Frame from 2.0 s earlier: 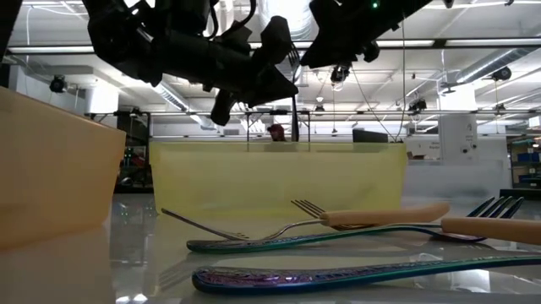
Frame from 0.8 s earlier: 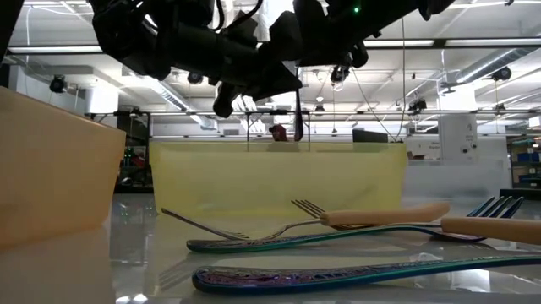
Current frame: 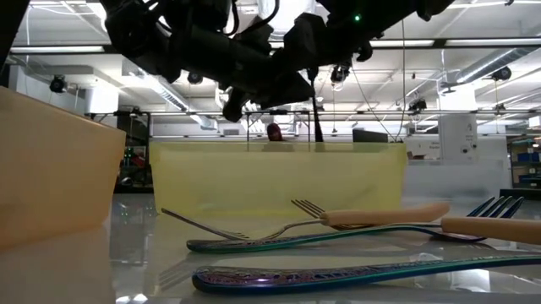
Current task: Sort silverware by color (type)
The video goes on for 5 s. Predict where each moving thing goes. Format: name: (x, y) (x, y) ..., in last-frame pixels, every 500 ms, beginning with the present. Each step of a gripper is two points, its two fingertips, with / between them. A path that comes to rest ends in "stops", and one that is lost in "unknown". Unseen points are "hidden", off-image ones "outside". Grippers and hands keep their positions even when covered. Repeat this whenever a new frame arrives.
dark metal fork: (315, 101) (358, 121) (401, 140) (418, 138) (423, 139) hidden hidden hidden hidden hidden hidden
robot's left gripper: (310, 95)/(313, 92) (309, 94)/(320, 87) (316, 65)/(327, 59) (303, 54)/(315, 54) (301, 60)/(313, 60) (288, 60)/(299, 61) (209, 59)/(219, 62) (173, 64)/(185, 67) (166, 74)/(176, 77) (126, 58)/(133, 58) (190, 38)/(192, 33)
robot's right gripper: (303, 67)/(303, 67) (353, 90)/(353, 90) (387, 121)/(387, 121) (397, 113)/(397, 113) (408, 118)/(408, 118) (408, 121)/(408, 115) (402, 134)/(404, 130) (420, 158)/(419, 152) (396, 115)/(398, 112) (399, 106)/(402, 104) (434, 107)/(434, 112)

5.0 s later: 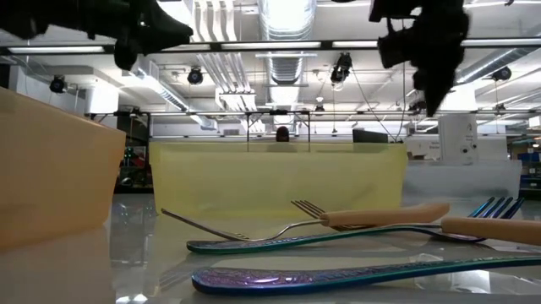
robot's left gripper: (190, 38)/(192, 33) (200, 40)/(203, 36) (209, 35)/(212, 31) (209, 35)/(212, 31) (209, 36)/(212, 32) (210, 41)/(214, 37) (212, 48)/(215, 43) (216, 60)/(219, 55) stops
robot's right gripper: (434, 107)/(434, 112) (534, 99)/(529, 107) outside outside outside outside outside outside outside outside outside

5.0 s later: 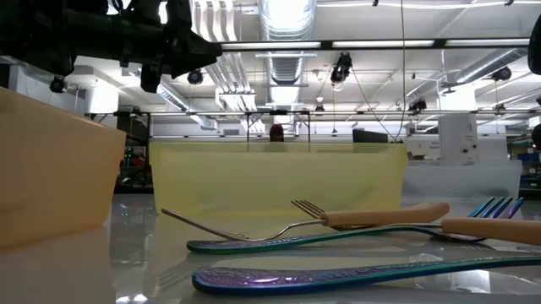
iridescent metal fork: hidden hidden hidden (391, 78) (317, 52) hidden hidden hidden hidden hidden hidden
robot's right gripper: outside outside outside (517, 131)/(517, 131) (308, 71)/(308, 71) (300, 113)/(299, 113) (420, 101)/(413, 107) outside outside outside outside

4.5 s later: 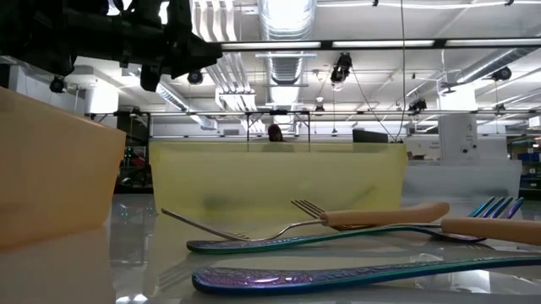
dark metal fork: hidden hidden hidden hidden hidden (505, 82) (476, 94) (454, 122) (441, 144) hidden hidden
robot's left gripper: (217, 58)/(221, 54) (217, 48)/(221, 44) (219, 44)/(223, 40) (219, 45)/(223, 41) (219, 45)/(223, 41) (219, 44)/(223, 41) (219, 44)/(223, 40) (219, 44)/(223, 40) (219, 46)/(223, 41) (234, 68)/(239, 64) (251, 110)/(254, 109)
robot's right gripper: outside outside outside outside outside outside (465, 86)/(466, 86) (437, 117)/(437, 117) (437, 135)/(439, 133) (413, 116)/(415, 116) (407, 115)/(406, 115)

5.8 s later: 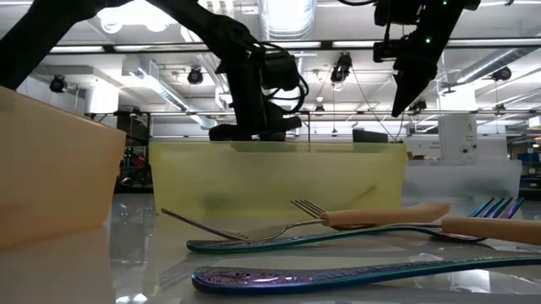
fork with tan handle: hidden hidden hidden hidden hidden hidden (231, 130) (153, 84) (55, 37) hidden hidden
robot's left gripper: (261, 172)/(268, 172) (269, 174)/(276, 172) (260, 175)/(273, 172) (263, 204)/(276, 203) (274, 203)/(277, 204) (276, 167)/(278, 168) (246, 126)/(249, 127) (168, 84)/(170, 82) outside outside (83, 68)/(78, 58)
robot's right gripper: (396, 115)/(396, 114) (400, 119)/(400, 119) (406, 123)/(406, 123) (409, 124)/(409, 124) (410, 125)/(409, 124) (411, 128)/(411, 127) (422, 147)/(421, 145) (421, 148)/(421, 147) (415, 147)/(416, 145) stops

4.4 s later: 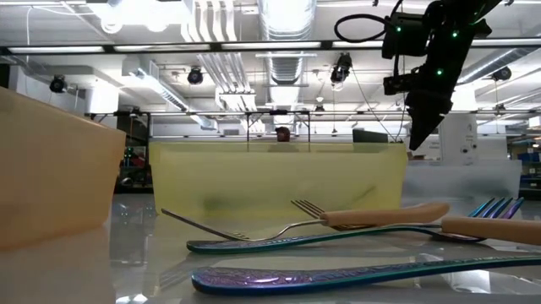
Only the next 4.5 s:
fork with tan handle: hidden hidden hidden hidden hidden hidden hidden (316, 135) (304, 101) (287, 74)
robot's left gripper: outside (56, 52)/(50, 38) (153, 65)/(151, 59) (168, 71)/(167, 64) (162, 85)/(160, 80) (157, 92)/(154, 88) (173, 74)/(177, 72) (171, 89)/(176, 84) (188, 80)/(190, 70) (232, 61)/(235, 53)
robot's right gripper: (415, 147)/(415, 145) (411, 146)/(412, 145) (378, 140)/(380, 142) (335, 153)/(336, 154) (301, 169)/(303, 168) (301, 193)/(304, 192) (308, 193)/(309, 193) (310, 142)/(310, 142) (316, 106)/(316, 107) (290, 78)/(290, 79)

